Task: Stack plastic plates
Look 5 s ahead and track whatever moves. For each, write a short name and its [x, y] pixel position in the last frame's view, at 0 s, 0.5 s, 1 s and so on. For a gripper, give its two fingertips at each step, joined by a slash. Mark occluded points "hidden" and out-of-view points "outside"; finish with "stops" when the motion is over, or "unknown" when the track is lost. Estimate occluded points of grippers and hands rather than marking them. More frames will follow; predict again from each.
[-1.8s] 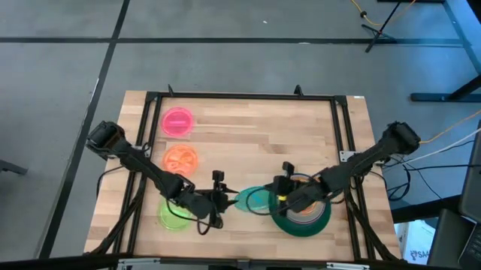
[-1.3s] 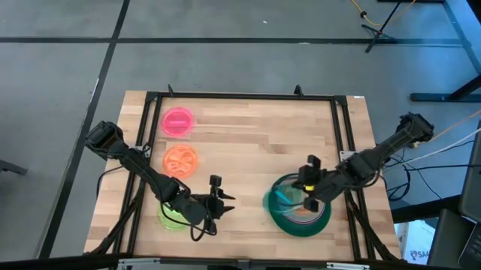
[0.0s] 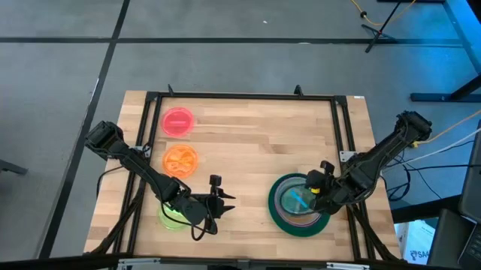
translucent orange plate: [180, 160] [180, 160] [180, 160] [180, 159] [181, 156] [181, 154] [202, 158] [223, 173] [240, 186] [244, 188] [247, 190]
robot's left gripper: [235, 198]/[234, 206] [235, 198]/[234, 205] [214, 182]/[215, 189] [197, 168]/[200, 174] [190, 163]/[194, 168] [191, 165]/[191, 165] [204, 172]/[204, 172] [227, 196]/[227, 196] [231, 203]/[231, 203] [231, 204]/[231, 205] [231, 204]/[230, 208]
robot's right gripper: [306, 187]/[306, 187] [305, 192]/[306, 187] [288, 192]/[290, 183] [283, 197]/[285, 188] [283, 197]/[285, 188] [282, 196]/[285, 187] [282, 196]/[284, 186] [266, 207]/[266, 197] [253, 205]/[251, 195] [252, 203]/[251, 197] [251, 199]/[251, 199]

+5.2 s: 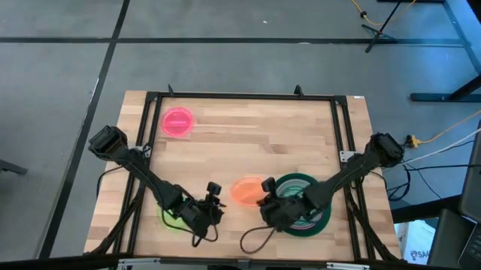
translucent orange plate: [249, 191] [283, 199] [296, 200] stops
translucent pink plate: [177, 121] [177, 121] [177, 121] [177, 121] [177, 121] [177, 121] [177, 121] [194, 128] [215, 137] [234, 158] [240, 176]
robot's left gripper: [226, 207]/[224, 212] [224, 209]/[222, 215] [224, 208]/[222, 214] [224, 196]/[223, 201] [209, 144]/[210, 150] [186, 132]/[188, 135] [187, 132]/[190, 136] [188, 135]/[188, 136] [210, 144]/[210, 144] [228, 173]/[228, 174] [228, 196]/[228, 196]
robot's right gripper: [257, 203]/[257, 202] [294, 212]/[294, 212] [297, 212]/[298, 211] [290, 219]/[290, 207] [283, 207]/[284, 195] [281, 206]/[282, 194] [281, 206]/[282, 194] [280, 205]/[281, 193] [279, 204]/[280, 192] [272, 195]/[273, 181] [256, 199]/[254, 187]

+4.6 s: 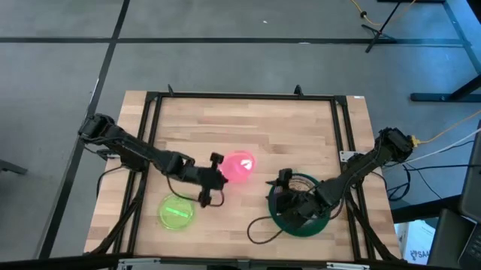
translucent pink plate: [238, 166] [240, 179] [253, 186] [272, 190] [291, 193] [297, 195] stops
translucent lime green plate: [177, 211] [177, 211] [177, 211] [177, 211] [177, 211] [177, 211] [177, 211] [177, 211] [177, 211] [183, 211] [194, 211]
robot's left gripper: [228, 180]/[228, 180] [227, 197]/[227, 197] [228, 198]/[228, 198] [228, 198]/[227, 202] [223, 202]/[221, 207] [225, 200]/[223, 206] [216, 198]/[213, 208] [184, 196]/[185, 204] [174, 191]/[176, 197] [174, 193]/[176, 199] [182, 192]/[183, 192]
robot's right gripper: [268, 196]/[268, 182] [254, 200]/[252, 189] [253, 196]/[252, 193] [257, 194]/[257, 194] [298, 206]/[298, 206] [300, 208]/[301, 199] [300, 215]/[302, 200] [298, 215]/[301, 199] [298, 215]/[301, 199] [297, 214]/[300, 198] [295, 213]/[297, 197]

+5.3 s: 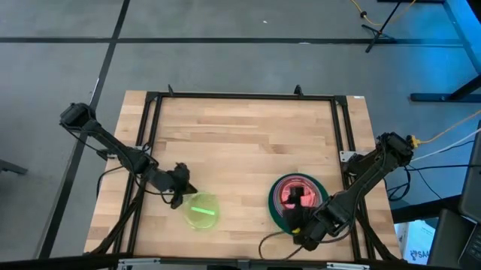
translucent lime green plate: [201, 211] [213, 212] [224, 214] [230, 214] [228, 213] [229, 214] [258, 203] [291, 197] [298, 196] stops
robot's left gripper: [196, 192]/[196, 192] [209, 193]/[209, 194] [218, 196]/[218, 196] [226, 195]/[226, 195] [226, 195]/[226, 196] [223, 193]/[222, 197] [214, 173]/[214, 178] [214, 176]/[214, 181] [214, 175]/[215, 180] [215, 177]/[215, 182] [222, 180]/[222, 185]
robot's right gripper: [283, 218]/[283, 202] [255, 231]/[249, 221] [243, 212]/[236, 206] [242, 210]/[236, 205] [241, 209]/[239, 207] [243, 213]/[242, 212] [269, 209]/[269, 208] [308, 205]/[308, 203] [307, 206]/[308, 201] [305, 202]/[306, 192] [296, 194]/[297, 185]

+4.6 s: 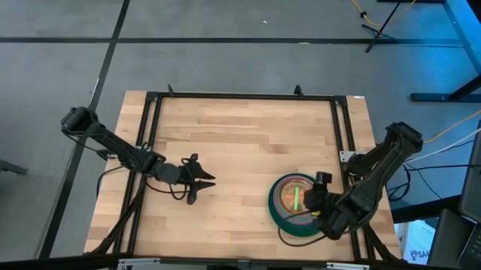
robot's left gripper: [215, 179]/[215, 184] [225, 177]/[224, 183] [227, 159]/[227, 162] [212, 147]/[212, 147] [196, 143]/[196, 143] [188, 143]/[188, 144] stops
robot's right gripper: [305, 202]/[306, 192] [290, 191]/[292, 182] [283, 169]/[282, 162] [290, 155]/[290, 155] [291, 149]/[291, 148] [297, 147]/[297, 147] stops

